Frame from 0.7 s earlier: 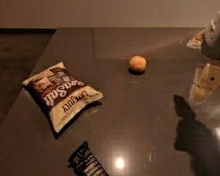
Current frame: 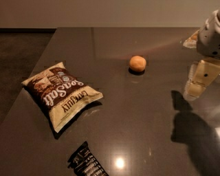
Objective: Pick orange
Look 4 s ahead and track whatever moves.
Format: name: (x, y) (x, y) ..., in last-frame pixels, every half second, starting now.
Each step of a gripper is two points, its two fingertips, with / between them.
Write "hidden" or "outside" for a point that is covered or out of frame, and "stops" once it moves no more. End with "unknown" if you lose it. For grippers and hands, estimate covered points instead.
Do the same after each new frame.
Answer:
orange: (138, 64) (138, 64) (138, 64) (138, 64) (138, 64) (137, 63) (137, 59) (138, 54) (138, 49)
robot gripper: (189, 99)/(185, 45) (171, 91)/(171, 47) (158, 86)/(162, 48) (148, 83)/(154, 48) (139, 80)/(145, 48) (134, 73)/(137, 55) (134, 67)/(135, 54) (135, 63)/(135, 48) (136, 58)/(134, 43)

